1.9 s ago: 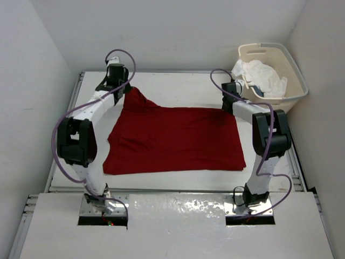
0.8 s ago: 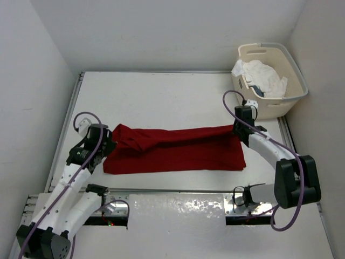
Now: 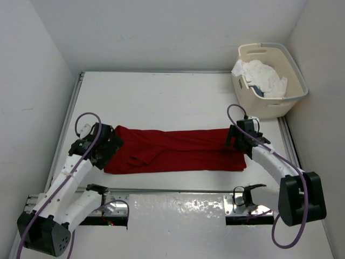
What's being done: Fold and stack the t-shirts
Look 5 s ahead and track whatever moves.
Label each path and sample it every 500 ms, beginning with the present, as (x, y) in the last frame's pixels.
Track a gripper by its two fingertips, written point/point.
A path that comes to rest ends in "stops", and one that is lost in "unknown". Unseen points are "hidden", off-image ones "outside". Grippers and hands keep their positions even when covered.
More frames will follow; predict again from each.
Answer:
red t-shirt: (175, 151) (173, 147) (175, 133) (170, 124) (167, 125) (167, 125) (167, 125) (167, 125) (167, 125) (168, 119) (168, 110)
robot's left gripper: (107, 162)/(122, 146) (132, 152)/(149, 142) (144, 109)/(158, 101) (168, 87)/(180, 79) (169, 86)/(181, 78) (145, 78)/(162, 69) (134, 178)/(149, 168) (145, 176)/(149, 173) (149, 175)/(150, 174) (153, 160)/(153, 160) (154, 120)/(155, 119)
robot's right gripper: (229, 143)/(248, 148) (216, 137)/(233, 141) (201, 153)/(218, 153) (165, 173)/(177, 165) (161, 178)/(173, 168) (177, 168)/(188, 152) (191, 184)/(201, 168) (186, 178)/(195, 166) (186, 173)/(189, 169) (188, 166)/(188, 165) (185, 126)/(185, 126)

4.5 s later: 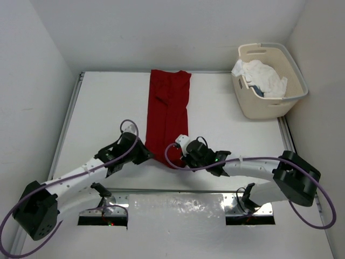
red t-shirt: (168, 119) (168, 109) (168, 103) (168, 102) (168, 101) (168, 101) (168, 102) (168, 105) (171, 116) (173, 128) (171, 120)
robot's left gripper: (153, 156)/(154, 155) (154, 116)/(155, 116) (158, 97)/(159, 97) (156, 97)/(156, 97) (148, 101)/(163, 94) (137, 124)/(152, 116) (144, 128)/(153, 124) (149, 128)/(150, 128) (152, 143)/(153, 143) (152, 137)/(153, 137) (154, 104)/(155, 104)
robot's right gripper: (187, 162)/(187, 162) (183, 121)/(184, 121) (183, 107)/(184, 107) (185, 106)/(185, 105) (180, 108)/(195, 104) (168, 113)/(183, 108) (179, 129)/(193, 127) (182, 130)/(186, 129) (188, 148)/(189, 148) (192, 150)/(192, 150) (192, 121)/(193, 122)

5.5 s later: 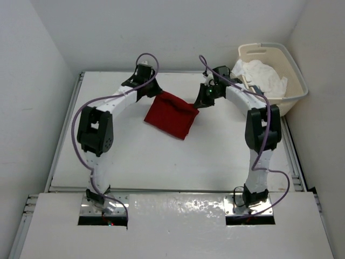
red t-shirt: (171, 115) (172, 114) (172, 114) (171, 115) (171, 114) (166, 113) (157, 109) (133, 101) (114, 94) (103, 89) (103, 89)
robot's left gripper: (161, 92)/(162, 91) (156, 88)/(171, 81) (161, 113)/(176, 107) (158, 118)/(173, 112) (151, 96)/(168, 94) (149, 110)/(158, 110) (152, 108)/(153, 108) (114, 93)/(115, 93) (97, 92)/(98, 91) (87, 91)/(88, 90) (76, 94)/(92, 88)
robot's right gripper: (194, 107)/(194, 108) (189, 97)/(203, 100) (182, 101)/(195, 105) (180, 100)/(192, 104) (191, 112)/(205, 112) (200, 119)/(216, 118) (207, 122)/(224, 121) stops

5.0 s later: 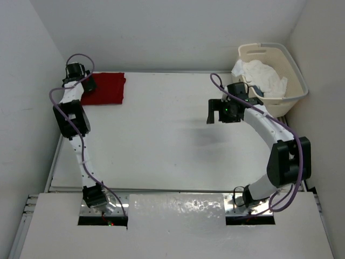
white t-shirt with robot print: (262, 79) (262, 79) (262, 79) (262, 78) (261, 78) (260, 78) (263, 67) (251, 71) (211, 101) (172, 131) (161, 140)
robot's left gripper: (77, 94)/(92, 88) (59, 63)/(79, 50) (104, 101)/(122, 91) (104, 93)/(123, 85) (103, 92)/(122, 83) (101, 88)/(120, 79) (104, 89)/(123, 80) (107, 90)/(125, 82) (106, 92)/(124, 84) (101, 108)/(118, 97) (122, 164)/(138, 152)
robot's right gripper: (208, 122)/(226, 121) (214, 115)/(233, 114) (239, 69)/(260, 73) (265, 74)/(282, 81) (264, 84)/(278, 90) (268, 85)/(269, 85) (287, 38)/(287, 38) (275, 3)/(276, 3) (206, 3)/(206, 2) (209, 99)/(216, 103) (207, 129)/(224, 127)

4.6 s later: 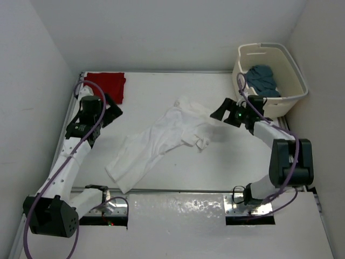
white t-shirt with robot print: (161, 140) (161, 140) (164, 128) (166, 121) (167, 120) (167, 119) (168, 114) (174, 101) (173, 120) (172, 145) (181, 142)
robot's left gripper: (103, 120)/(120, 108) (129, 171)/(145, 161) (136, 145)/(153, 137) (124, 126)/(142, 117) (113, 151)/(127, 141) (125, 136)/(125, 135) (109, 88)/(110, 87) (62, 51)/(62, 50) outside (97, 62)/(98, 62) (127, 86)/(127, 86)
robot's right gripper: (210, 115)/(223, 120) (205, 141)/(222, 138) (198, 145)/(214, 142) (205, 137)/(206, 137) (207, 138)/(208, 138) (208, 137)/(208, 137) (224, 102)/(225, 102) (279, 60)/(281, 60) outside (262, 71)/(263, 71) (225, 95)/(225, 95)

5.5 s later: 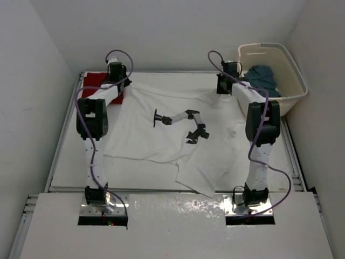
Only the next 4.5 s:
white t-shirt with robot print: (178, 133) (177, 136) (176, 139) (175, 141) (175, 141) (174, 142) (174, 137) (175, 132) stops
robot's left gripper: (126, 81)/(127, 81) (116, 87)/(117, 86) (114, 108)/(116, 107) (104, 102)/(120, 93) (124, 107)/(140, 100) (121, 107)/(135, 99) (120, 109)/(133, 100) (126, 112)/(138, 100) (114, 108)/(127, 93) (107, 172)/(120, 157)
robot's right gripper: (219, 92)/(220, 92) (223, 113)/(223, 113) (218, 136)/(222, 138) (215, 128)/(231, 130) (197, 129)/(214, 130) (209, 137)/(226, 140) (212, 123)/(228, 126) (213, 112)/(230, 114) (220, 102)/(240, 102) (225, 162)/(244, 165)

